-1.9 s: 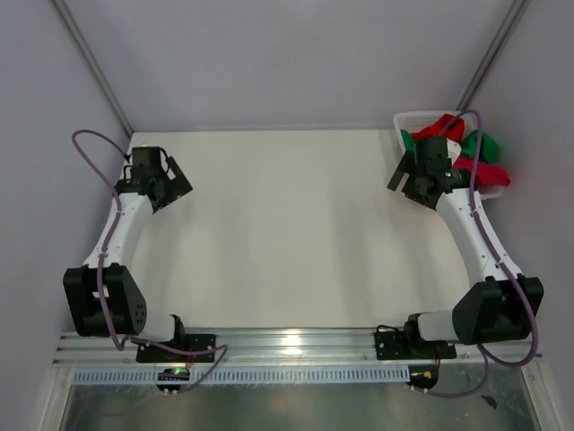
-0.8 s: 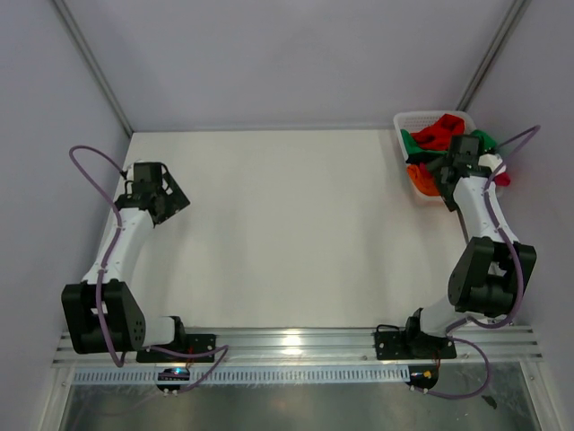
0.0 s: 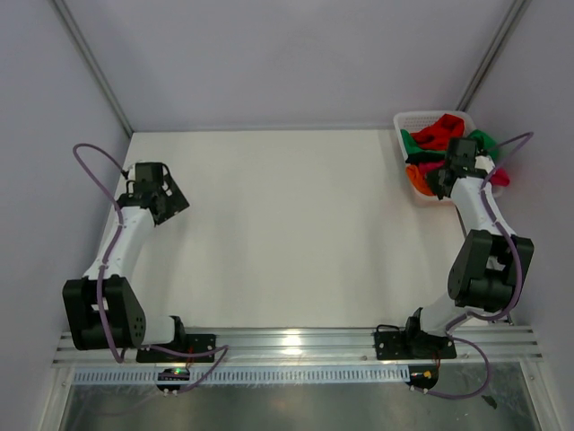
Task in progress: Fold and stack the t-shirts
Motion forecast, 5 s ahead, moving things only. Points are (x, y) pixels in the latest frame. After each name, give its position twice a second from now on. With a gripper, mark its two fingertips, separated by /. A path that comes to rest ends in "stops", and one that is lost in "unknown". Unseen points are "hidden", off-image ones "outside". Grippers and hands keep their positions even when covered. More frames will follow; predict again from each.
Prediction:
orange t-shirt: (427, 181) (435, 133) (400, 99) (283, 171) (301, 242) (305, 250) stops
crimson t-shirt: (463, 174) (451, 173) stops
robot's left gripper: (152, 223)/(179, 207) (158, 225)/(185, 209) (162, 226)/(188, 211) (162, 226)/(189, 211) stops
robot's right gripper: (430, 185)/(430, 185) (449, 125)/(449, 126) (427, 52)/(427, 53) (287, 176)/(287, 176) (333, 245)/(340, 245) (318, 226)/(327, 224) (290, 266)/(301, 254) (282, 244)/(293, 227) (279, 258)/(288, 240) (282, 267)/(290, 250) (282, 249)/(290, 232)

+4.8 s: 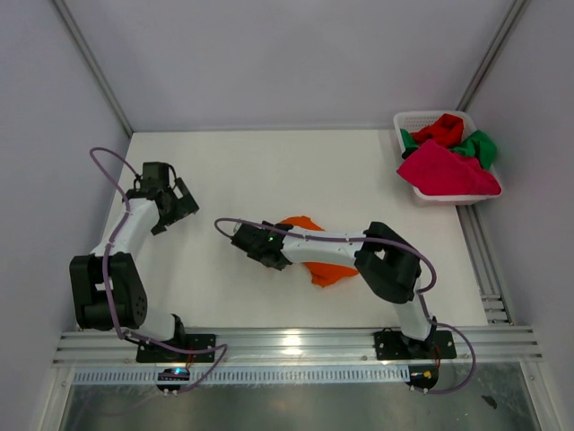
orange t-shirt: (306, 250) (306, 250) (306, 249) (302, 235) (295, 216) (295, 216) (295, 216) (295, 216) (295, 216) (295, 216) (318, 170)
robot's right gripper: (282, 255)/(290, 238) (286, 242)/(287, 239) (285, 234)/(285, 234) (300, 125)/(300, 125) (343, 68)/(358, 66) (283, 196)/(307, 184) (299, 212)/(325, 212) (275, 206)/(299, 207) (276, 207)/(298, 209) (288, 196)/(288, 196) (337, 94)/(337, 94)

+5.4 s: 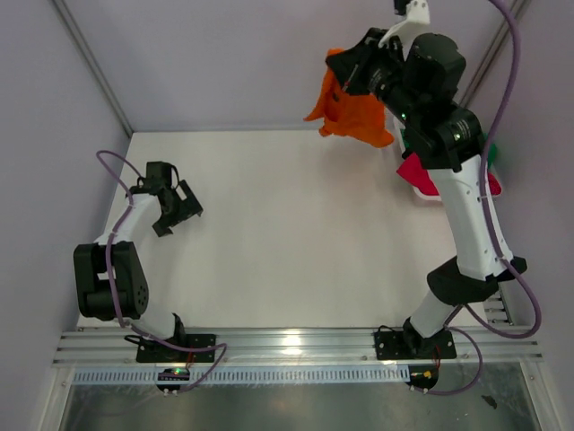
orange t-shirt: (352, 106) (254, 198) (297, 187) (282, 186) (271, 202) (299, 247) (323, 278) stops
robot's right gripper: (327, 58)/(327, 58) (257, 127)/(257, 127) (283, 95)/(283, 95) (255, 123)/(255, 123) (267, 122)/(267, 122) (305, 108)/(305, 108) (318, 191)/(318, 191) (333, 177)/(339, 179) (312, 188)/(328, 188) (279, 245)/(288, 230) (296, 238)/(303, 225)

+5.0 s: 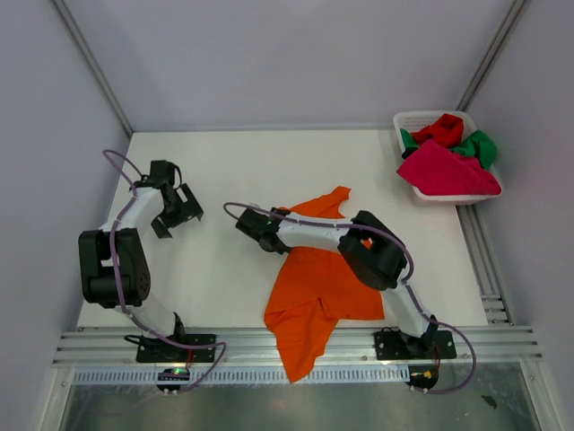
robot's right gripper: (296, 238)/(302, 224) (285, 235)/(293, 221) (285, 238)/(292, 224) (286, 227)/(286, 226) (296, 184)/(296, 183) (314, 110)/(329, 105) (286, 192)/(301, 180) (276, 214)/(291, 204) (277, 225)/(291, 215) (280, 223)/(285, 220) (283, 220)/(284, 220)

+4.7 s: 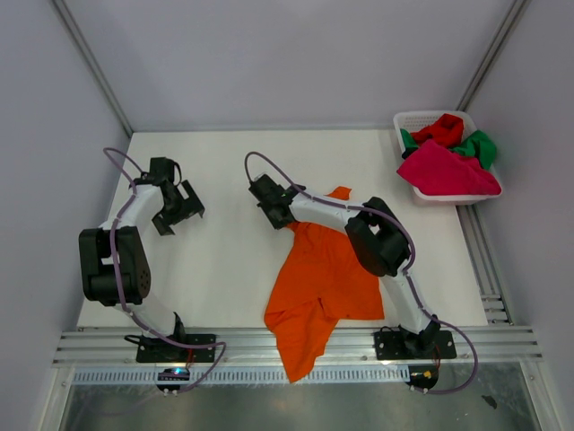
orange t-shirt: (322, 276) (322, 276) (322, 276) (323, 275) (323, 274) (324, 274) (322, 258) (321, 241) (320, 233) stops
robot's left gripper: (175, 231)/(200, 217) (175, 231)/(200, 217) (175, 231)/(200, 217) (174, 231)/(200, 217) (173, 232)/(198, 217) (173, 232)/(199, 217) (173, 232)/(199, 218) (180, 235)/(205, 221) (239, 236)/(265, 226) (260, 231)/(287, 224) (259, 232)/(286, 226)
robot's right gripper: (282, 221)/(284, 220) (288, 215)/(289, 215) (281, 203)/(290, 197) (291, 223)/(299, 217) (292, 222)/(292, 222) (301, 211)/(301, 211) (308, 178)/(309, 178) (326, 154)/(327, 153) (326, 159)/(326, 158) (327, 164)/(327, 164) (327, 165)/(327, 165)

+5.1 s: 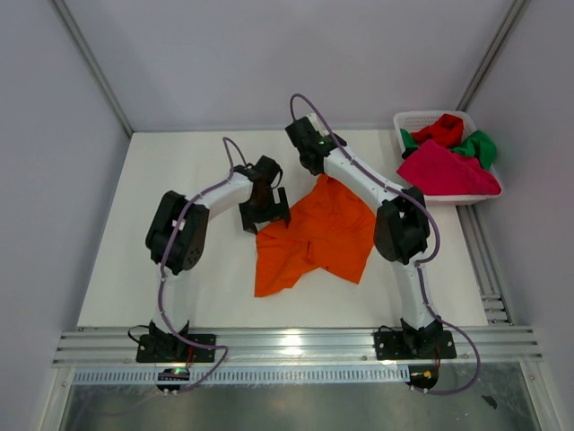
orange t-shirt: (320, 233) (320, 233) (319, 234) (317, 234) (317, 234) (317, 234) (317, 234) (311, 232) (303, 228) (293, 217) (276, 183)
robot's left gripper: (259, 232)/(286, 226) (259, 233)/(286, 227) (225, 223)/(253, 220) (216, 203)/(241, 205) (235, 198)/(265, 199) (227, 191)/(258, 187) (230, 192)/(251, 186) (257, 233)/(282, 230) (273, 236)/(273, 236) (253, 181)/(253, 181) (210, 144)/(210, 144)
robot's right gripper: (327, 165)/(327, 165) (329, 171)/(330, 171) (332, 173)/(333, 173) (331, 171)/(332, 171) (330, 169)/(331, 169) (330, 169)/(331, 169) (332, 175)/(332, 174) (332, 175)/(332, 175) (332, 174)/(332, 174) (338, 168)/(339, 168) (351, 138)/(352, 138)

